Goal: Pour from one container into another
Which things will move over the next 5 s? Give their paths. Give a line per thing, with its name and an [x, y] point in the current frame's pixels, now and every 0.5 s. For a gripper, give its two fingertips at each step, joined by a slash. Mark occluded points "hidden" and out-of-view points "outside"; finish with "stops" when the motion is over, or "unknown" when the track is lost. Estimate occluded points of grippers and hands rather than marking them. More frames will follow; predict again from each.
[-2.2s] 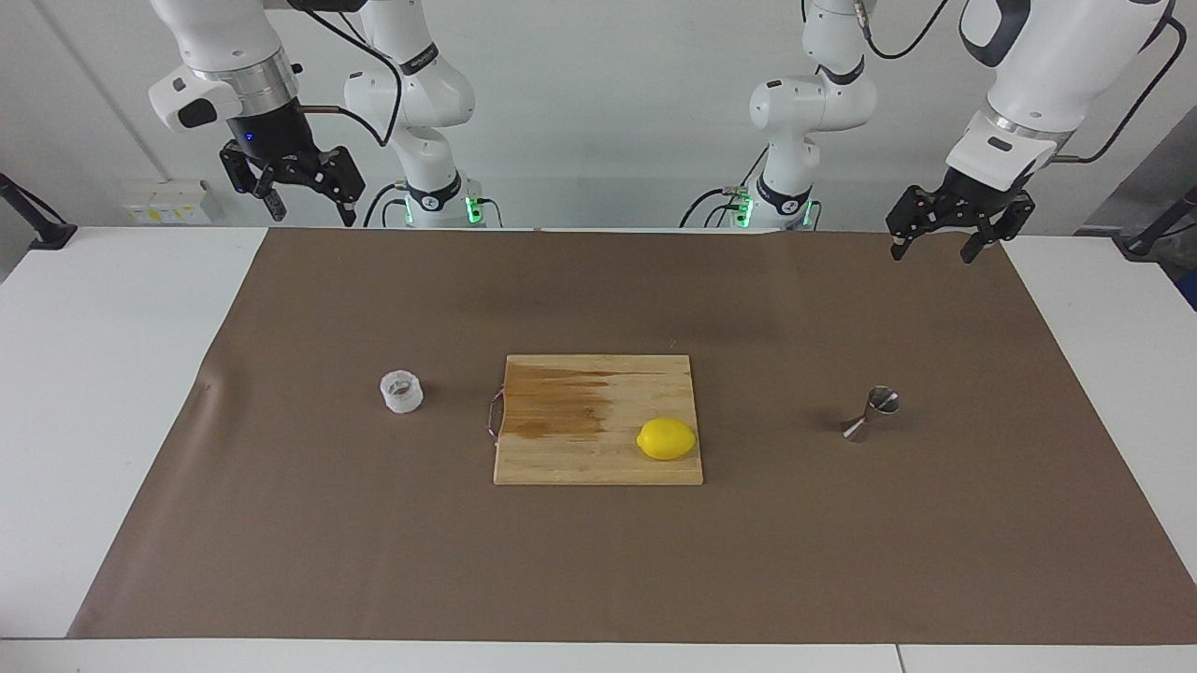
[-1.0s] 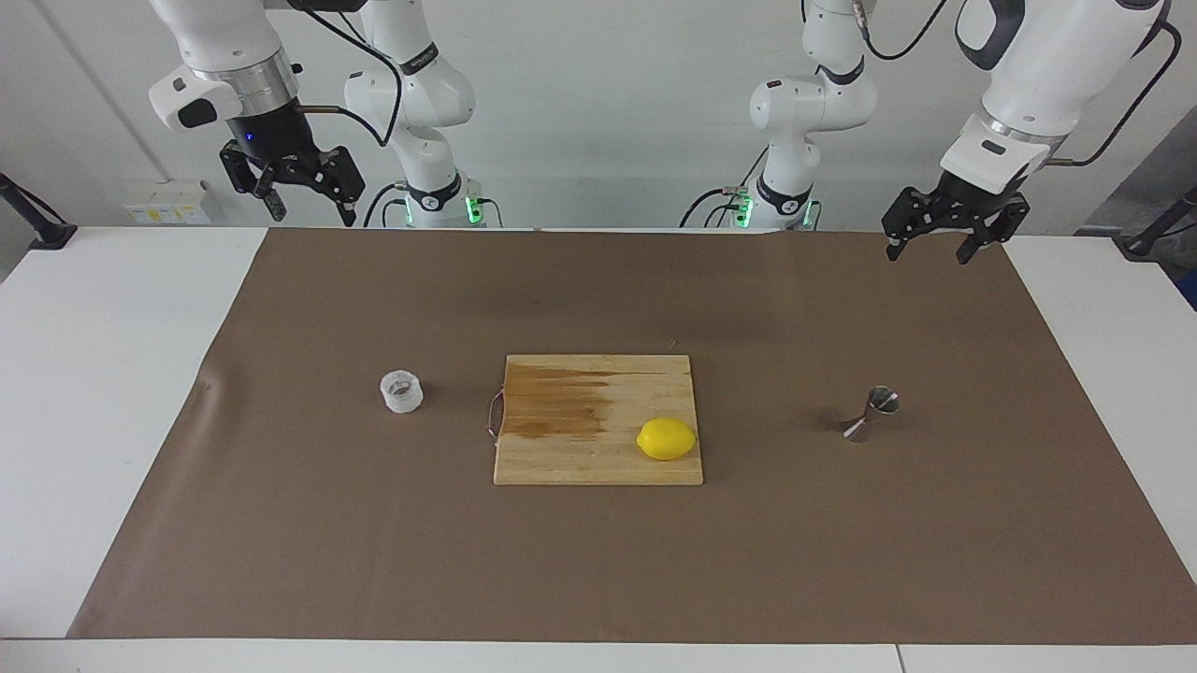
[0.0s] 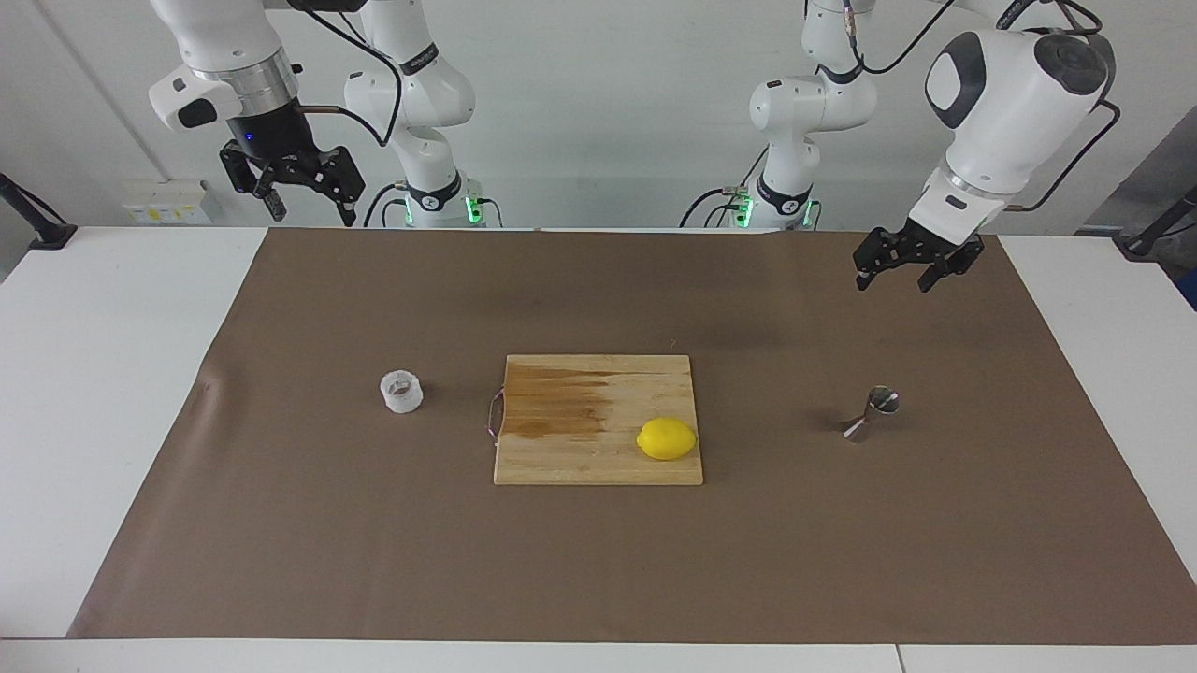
robot's left gripper: [865, 285]/[922, 287] [848, 309]/[895, 311] [832, 307]/[872, 308] [834, 320]/[861, 305] [856, 353]/[870, 325] [867, 376]/[874, 338] [879, 389]/[881, 347] [880, 405]/[883, 363] [885, 412]/[887, 370] [880, 423]/[880, 380] [881, 426]/[880, 381]

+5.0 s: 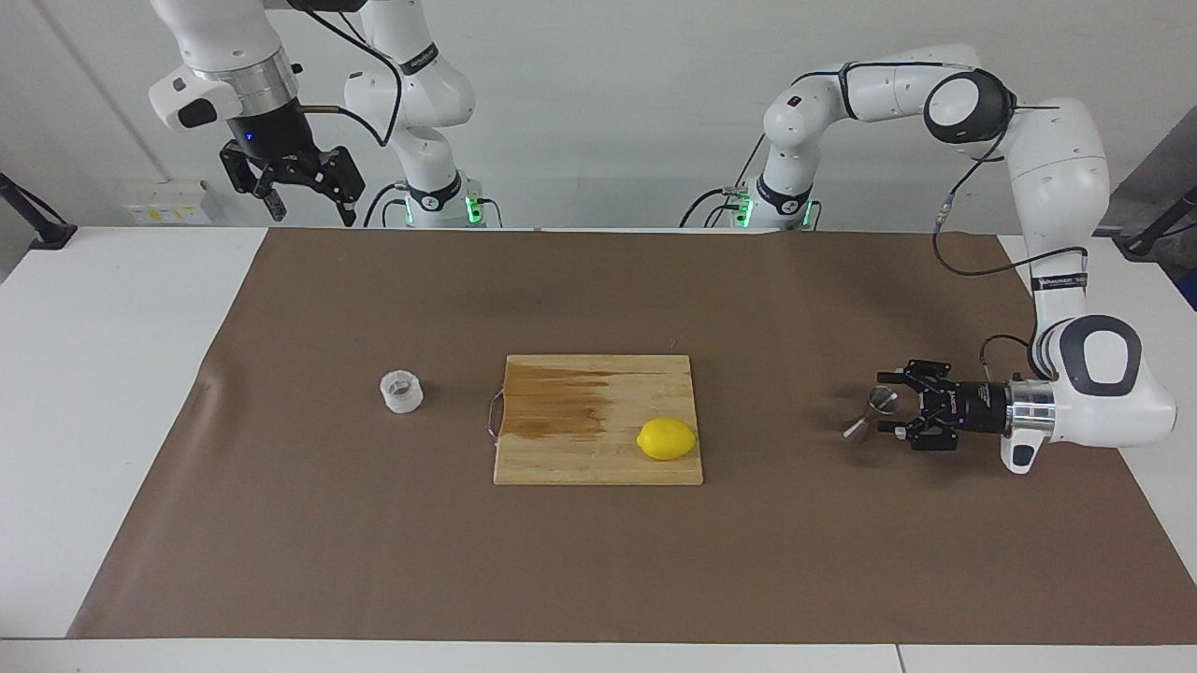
metal jigger: [870, 413] [870, 413] [870, 413] [870, 413] [870, 413] [870, 413] [869, 412] [868, 411] [867, 409] [863, 401] [851, 385]
robot's left gripper: [881, 426]/[880, 381] [877, 427]/[877, 380] [875, 426]/[875, 381] [875, 424]/[875, 380] [877, 422]/[877, 380] [875, 420]/[875, 382] [874, 417]/[873, 383] [871, 413]/[871, 388] [871, 411]/[871, 389] [868, 405]/[868, 383] [857, 386]/[858, 365]

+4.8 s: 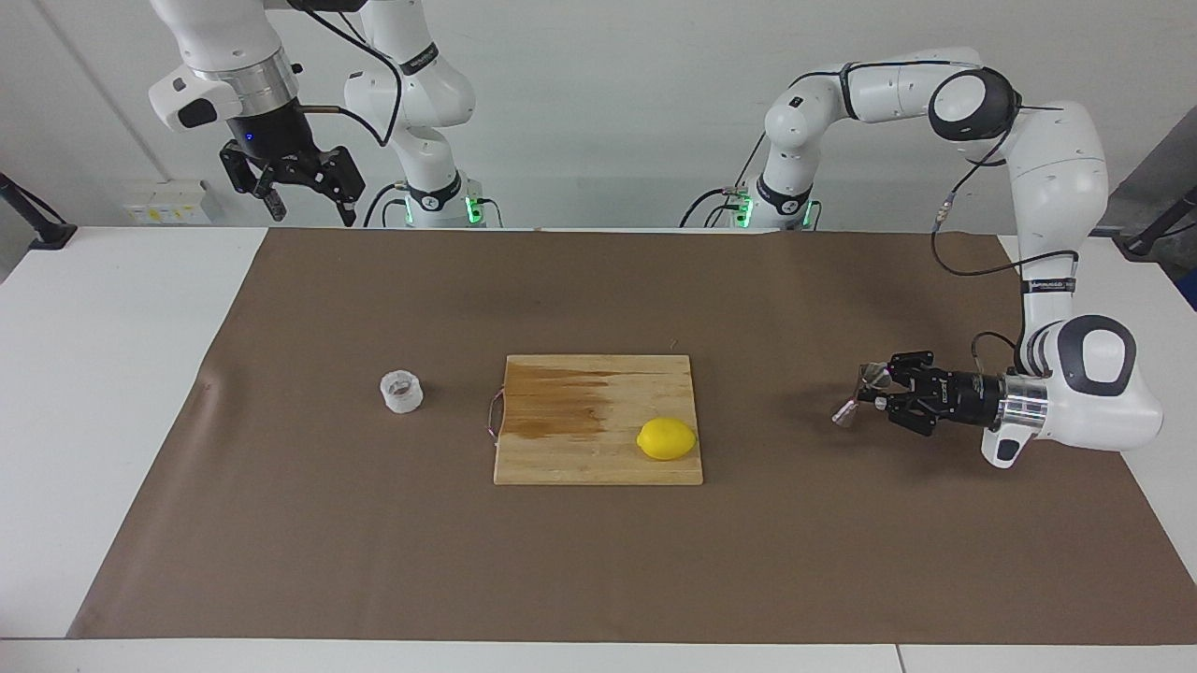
metal jigger: [858, 394] [839, 372] [768, 367] [690, 382] [642, 385] [609, 377] [580, 376] [573, 383] stops
robot's left gripper: [862, 395]/[863, 374] [841, 370]/[842, 348] [769, 367]/[772, 343] [691, 386]/[693, 360] [641, 393]/[640, 366] [610, 387]/[607, 361] [571, 384]/[566, 360] [569, 393]/[563, 370] [565, 395]/[559, 372] [570, 402]/[561, 365] [577, 409]/[564, 361]

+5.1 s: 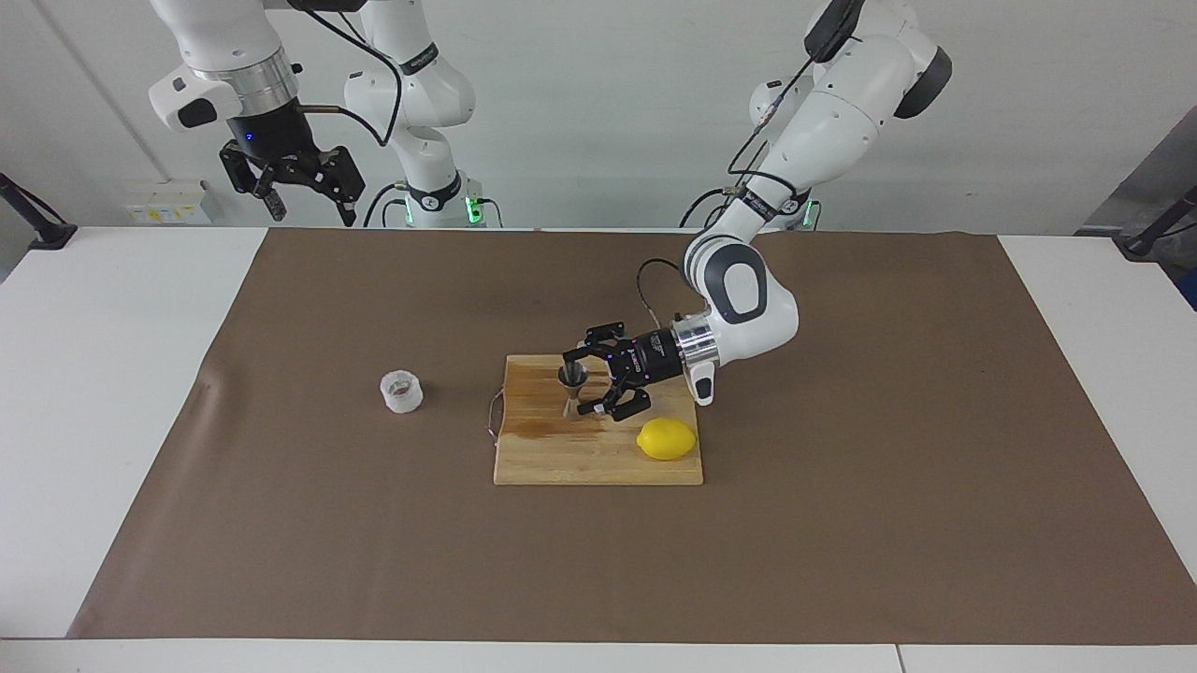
robot's left gripper: [579, 410]/[565, 362] [582, 376]/[577, 329] [615, 356]/[623, 323] [646, 346]/[671, 329] [689, 344]/[725, 334] [715, 323]/[765, 325] [772, 290]/[831, 290] [862, 282]/[923, 283] [902, 281]/[970, 281] stops
robot's right gripper: [283, 215]/[348, 221] [283, 215]/[348, 221] [283, 215]/[349, 220] [286, 203]/[350, 209] [290, 200]/[357, 199] [270, 231]/[334, 208] [274, 273]/[326, 237] [305, 310]/[340, 264] [323, 354]/[350, 308] [337, 373]/[360, 326] [357, 404]/[378, 359]

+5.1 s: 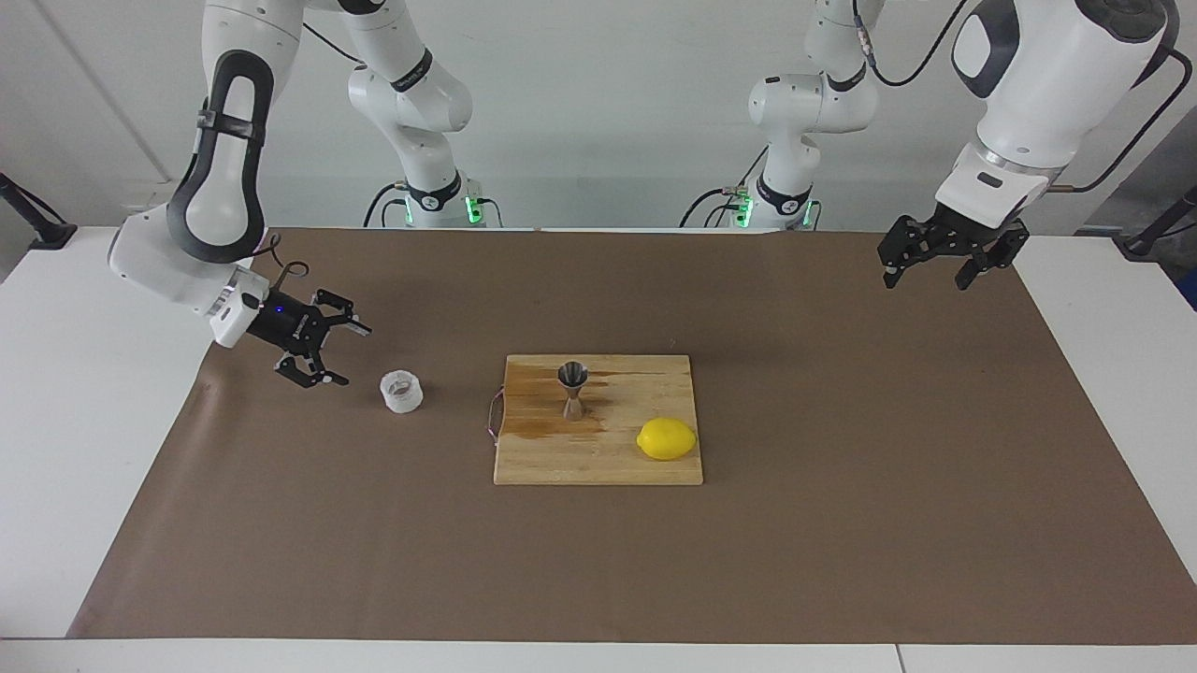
small clear glass cup: [400, 391] [400, 391] [400, 391] [403, 390] [405, 388] [420, 382] [464, 369] [502, 361] [519, 357] [536, 357] [535, 355]
robot's right gripper: [361, 411]/[382, 366] [379, 419]/[399, 374] [403, 416]/[419, 372] [409, 416]/[424, 372] [419, 410]/[427, 387] [437, 408]/[445, 384] [470, 395]/[479, 370] [512, 385]/[520, 361] [522, 381]/[533, 358] [535, 383]/[547, 361] [532, 382]/[543, 364]

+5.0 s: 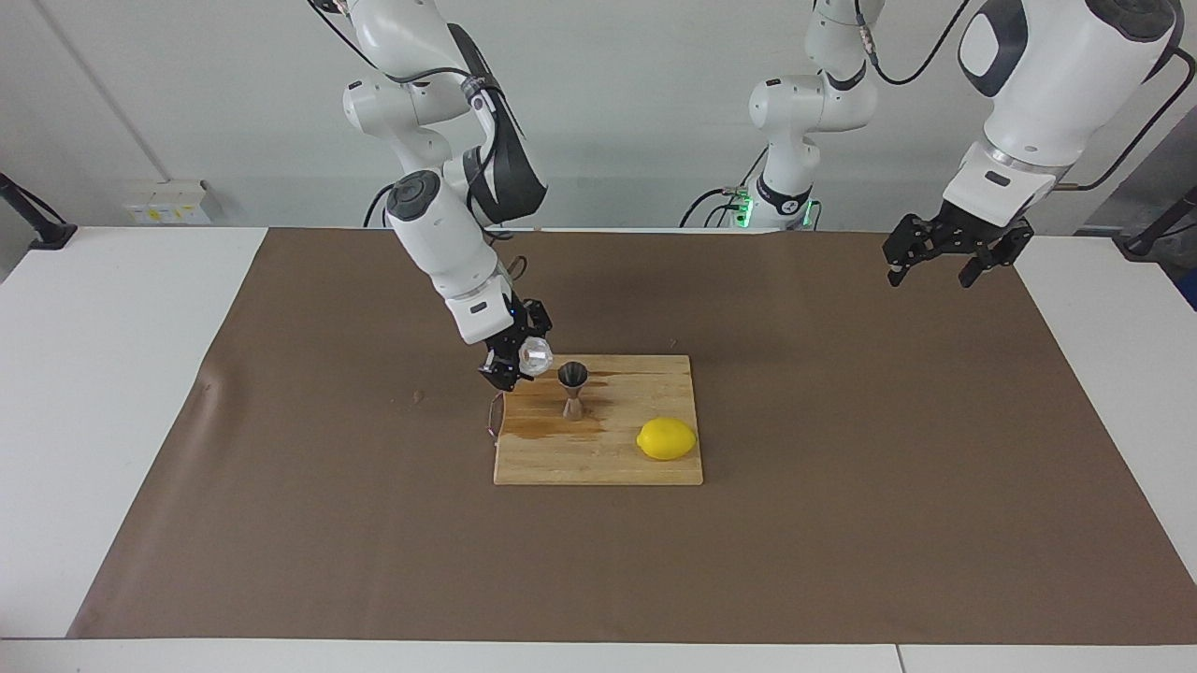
small clear glass cup: [535, 355] [552, 350] [554, 351] [552, 352] [546, 353] [548, 353] [546, 352] [499, 359] [459, 368] [417, 380] [413, 387]
robot's right gripper: [532, 382]/[543, 364] [546, 376]/[555, 361] [549, 377]/[557, 363] [549, 377]/[556, 363] [542, 380]/[549, 367] [550, 379]/[556, 364] [553, 380]/[558, 366] [510, 387]/[515, 372] [452, 387]/[456, 372] [438, 406]/[441, 393] [435, 406]/[438, 393]

